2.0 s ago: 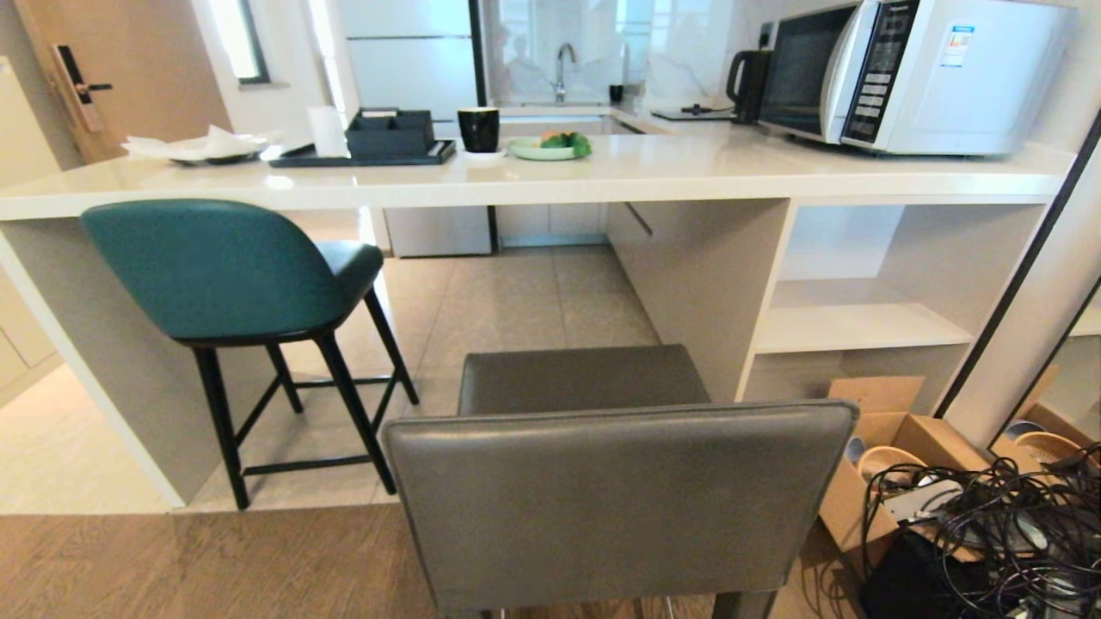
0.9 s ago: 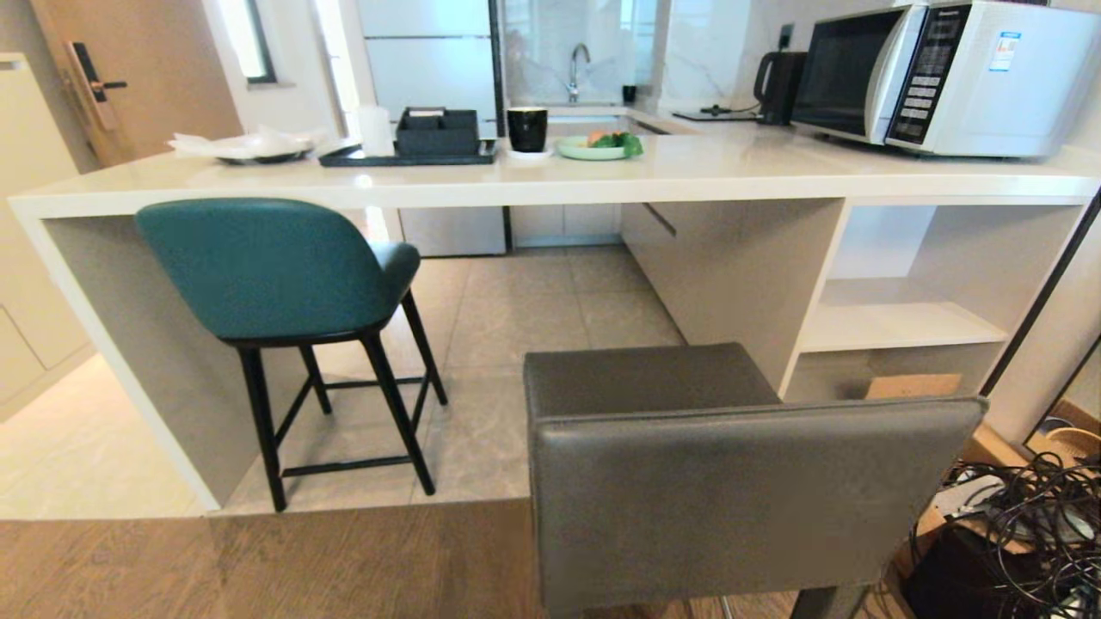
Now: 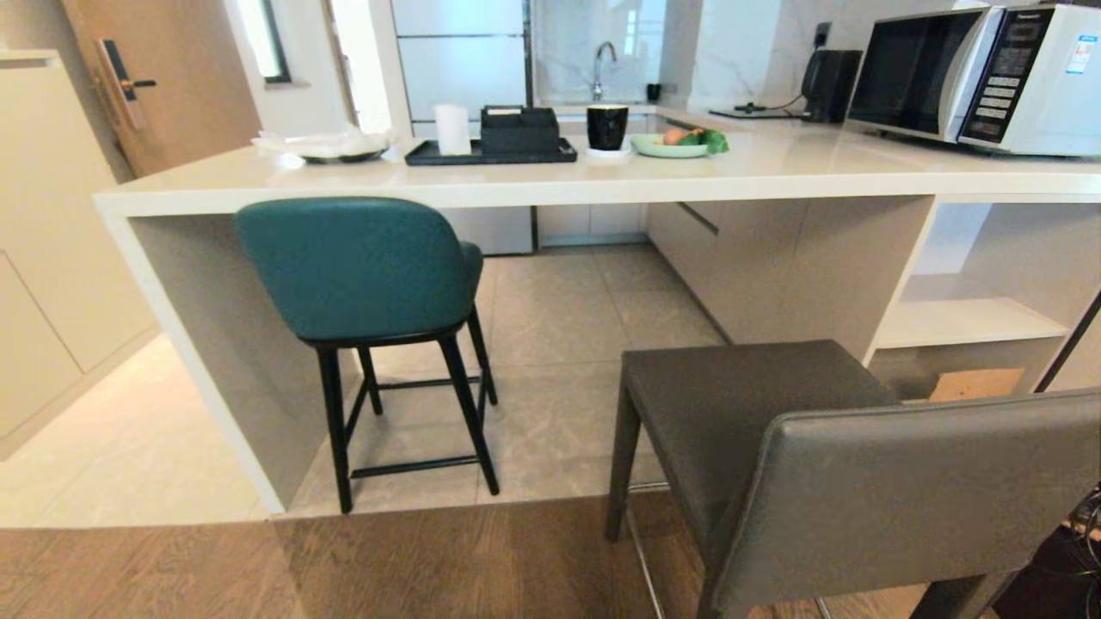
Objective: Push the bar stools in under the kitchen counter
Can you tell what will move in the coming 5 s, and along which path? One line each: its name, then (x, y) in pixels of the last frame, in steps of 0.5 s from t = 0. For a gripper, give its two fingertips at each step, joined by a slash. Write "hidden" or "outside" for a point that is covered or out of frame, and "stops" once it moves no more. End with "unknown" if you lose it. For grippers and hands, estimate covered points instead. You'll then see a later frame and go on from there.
teal bar stool with black legs: (373, 334) (414, 334) (461, 334) (506, 334) (538, 335) (533, 344) (533, 377) (533, 410) (532, 438) (532, 451) (532, 451)

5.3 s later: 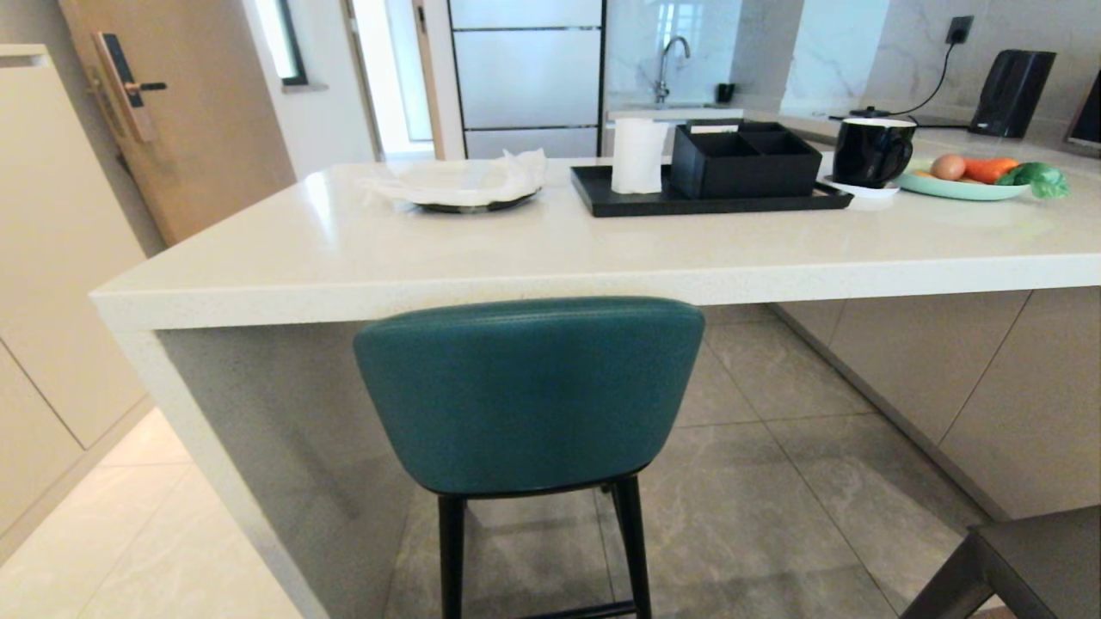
teal bar stool with black legs: (532, 451) (532, 451) (532, 451) (532, 451) (532, 451) (532, 451) (532, 451) (532, 451) (532, 451) (532, 422) (532, 409)
robot's left gripper: outside (2, 612)/(4, 613) (166, 419)/(170, 419) (313, 375)/(316, 375) (367, 378)/(369, 378) (362, 371)/(364, 371) (364, 373)/(366, 373) (351, 381)/(354, 381) stops
robot's right gripper: outside outside (1035, 454)/(1037, 453) (834, 370)/(835, 370) (775, 389)/(776, 388) (742, 348)/(743, 347) (706, 353)/(707, 352) (721, 366)/(723, 366) stops

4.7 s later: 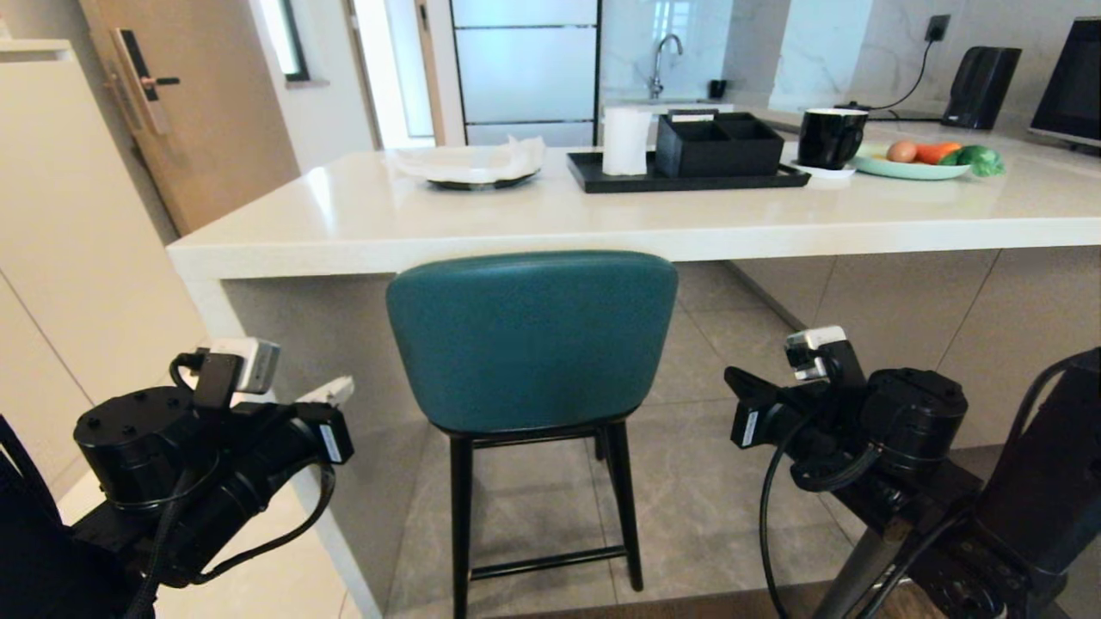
teal bar stool with black legs: (532, 409) (531, 407) (530, 378) (530, 378) (530, 378) (530, 378) (530, 378) (531, 378) (535, 378) (546, 390) (544, 406)
robot's left gripper: (348, 376)/(350, 376) (351, 376)/(354, 376) (356, 377)/(358, 377) (363, 344)/(365, 344) (367, 316)/(370, 316) (374, 301)/(376, 301) (381, 293)/(383, 293) (400, 294)/(402, 295) (423, 300)/(426, 300) (427, 301)/(429, 301) (429, 315)/(432, 316)
robot's right gripper: (729, 365)/(731, 365) (731, 370)/(733, 370) (731, 368)/(732, 368) (739, 361)/(741, 360) (774, 319)/(775, 319) (746, 285)/(748, 285) (687, 272)/(688, 271) (657, 276)/(658, 276) (652, 269)/(654, 269) (661, 270)/(662, 270) (684, 280)/(686, 280)

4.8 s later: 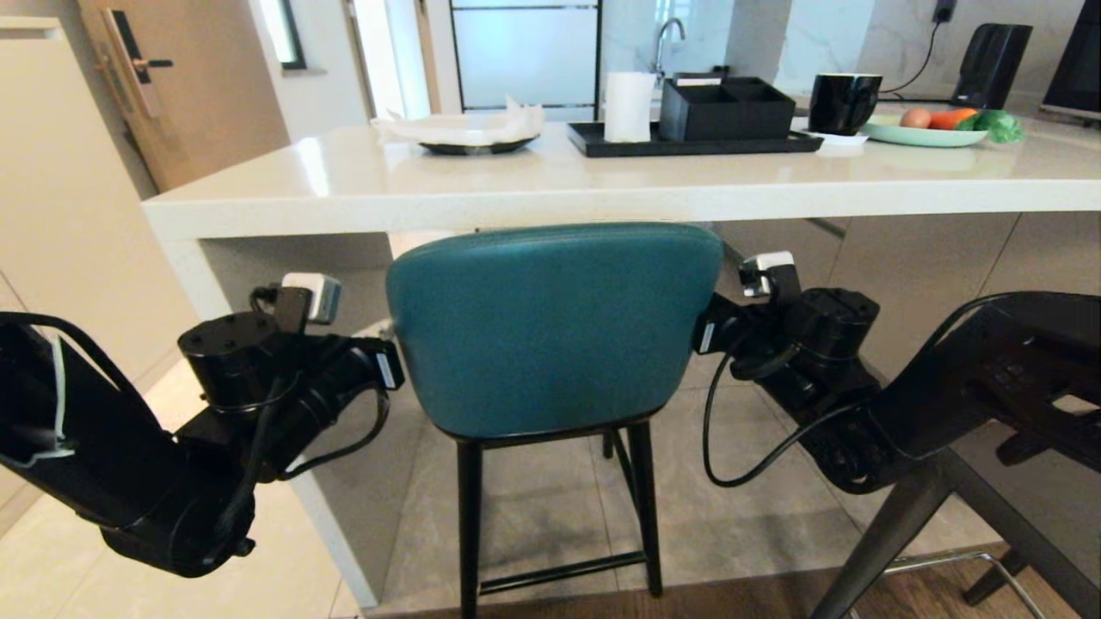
teal bar stool with black legs: (552, 397) (532, 419) (512, 440) (497, 459) (505, 468) (511, 475) (509, 471) (512, 457) (514, 449) (514, 453) (506, 455)
robot's left gripper: (428, 313)/(430, 313) (394, 305)/(397, 306) (339, 321)/(342, 322) (340, 349)/(343, 349) (324, 362)/(327, 363) (309, 351)/(312, 351) (308, 351)/(311, 351) (312, 351)/(315, 352) (327, 321)/(329, 321) (347, 317)/(350, 317) (335, 312)/(338, 312)
robot's right gripper: (674, 278)/(676, 278) (684, 281)/(685, 281) (633, 322)/(635, 321) (662, 331)/(664, 330) (683, 329)/(684, 328) (692, 348)/(693, 347) (692, 350)/(693, 350) (689, 351)/(690, 350) (687, 328)/(689, 328) (681, 312)/(683, 312) (669, 305)/(671, 304)

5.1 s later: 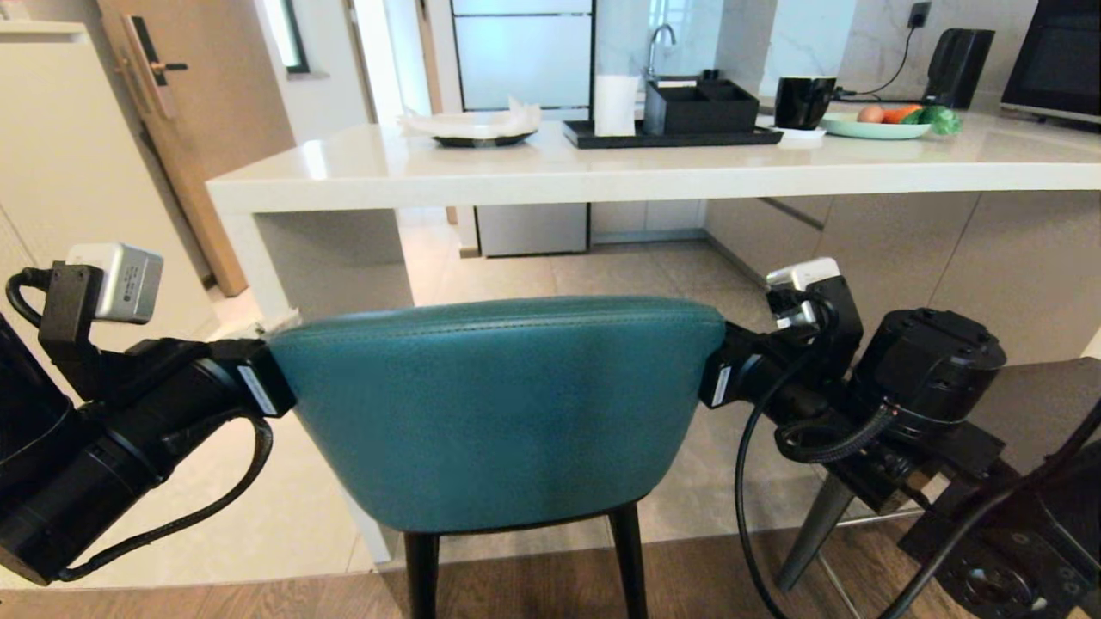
robot's left gripper: (335, 310)/(338, 311) (348, 308)/(351, 309) (354, 334)/(357, 335) (326, 355)/(329, 355) (311, 322)/(314, 322) (302, 327)/(305, 327) (232, 286)/(234, 286) (262, 333)/(264, 333) (325, 357)/(327, 358) (373, 386)/(375, 387) (367, 407)/(369, 408)
robot's right gripper: (667, 308)/(669, 307) (675, 310)/(677, 310) (699, 310)/(700, 309) (705, 317)/(707, 316) (672, 336)/(674, 335) (689, 340)/(691, 339) (738, 316)/(739, 315) (737, 348)/(739, 347) (707, 358)/(708, 358) (672, 379)/(674, 378) (667, 386)/(668, 385)

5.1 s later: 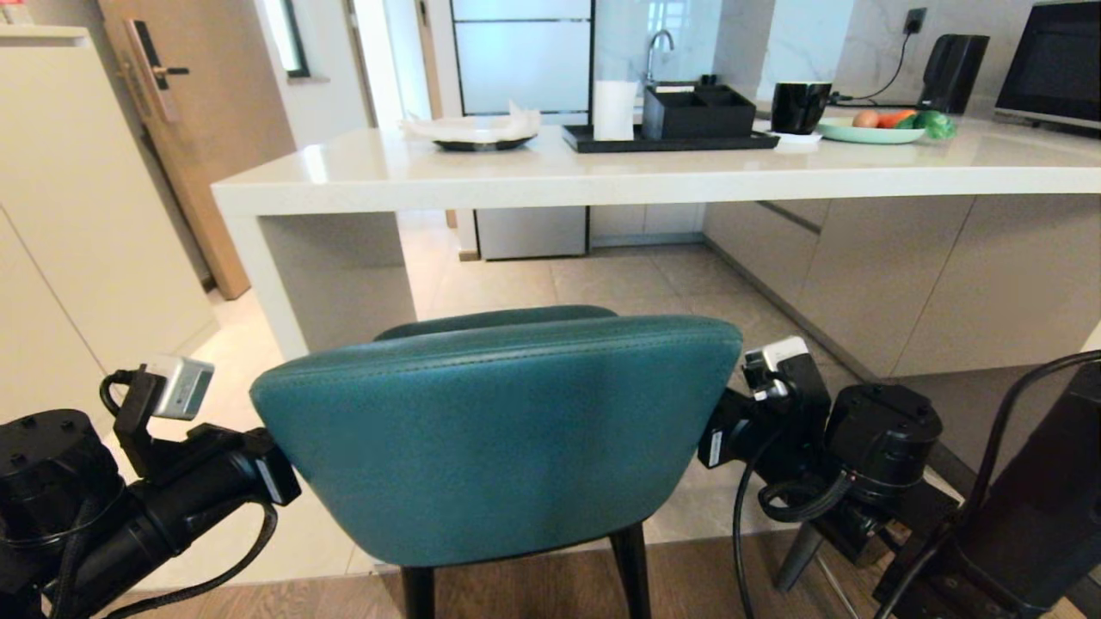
teal bar stool with black legs: (504, 475) (513, 469) (520, 460) (521, 457) (522, 460) (523, 465) (516, 470) (511, 474) stops
robot's left gripper: (367, 408)/(369, 409) (376, 400)/(378, 401) (382, 399)/(384, 400) (382, 395)/(384, 396) (378, 381)/(380, 381) (371, 366)/(374, 366) (365, 393)/(367, 394) (363, 399)/(366, 399) (364, 396)/(366, 397) (353, 386)/(355, 387) (309, 386)/(312, 386)
robot's right gripper: (667, 387)/(668, 386) (671, 386)/(672, 386) (671, 385)/(673, 384) (670, 384)/(671, 383) (675, 378)/(677, 378) (684, 382)/(685, 382) (679, 383)/(680, 383) (675, 386)/(677, 385) (675, 388)/(676, 387) (676, 389)/(677, 388) (707, 388)/(709, 387)

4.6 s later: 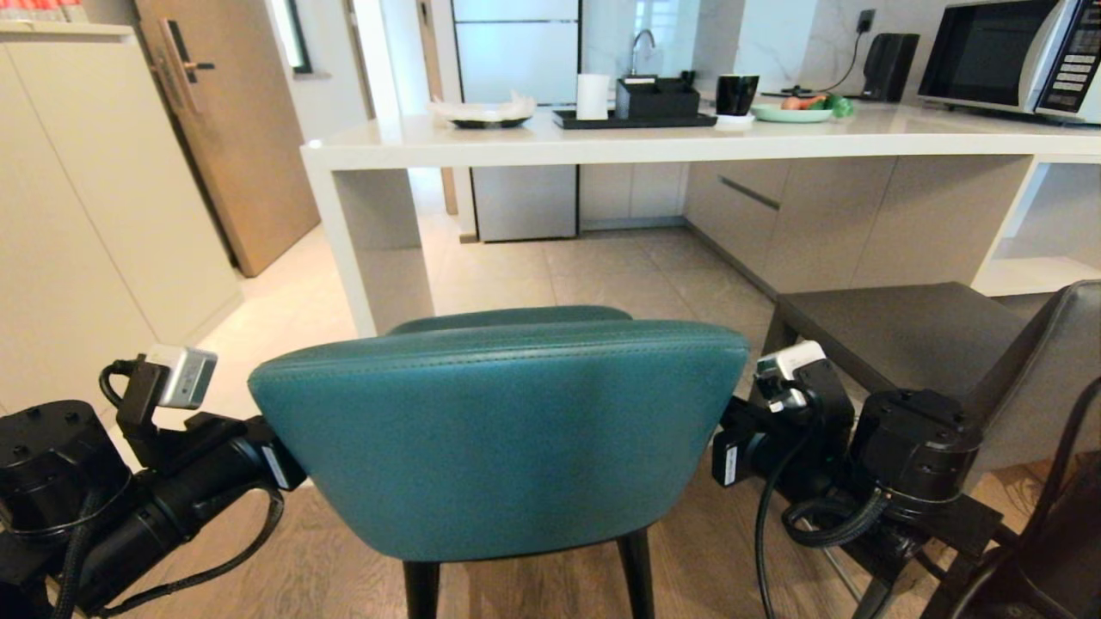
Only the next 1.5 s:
robot's left gripper: (339, 383)/(341, 383) (306, 394)/(308, 394) (231, 385)/(234, 385) (163, 371)/(166, 371)
robot's right gripper: (683, 388)/(684, 387) (713, 388)/(715, 387) (762, 374)/(764, 373) (940, 354)/(943, 354)

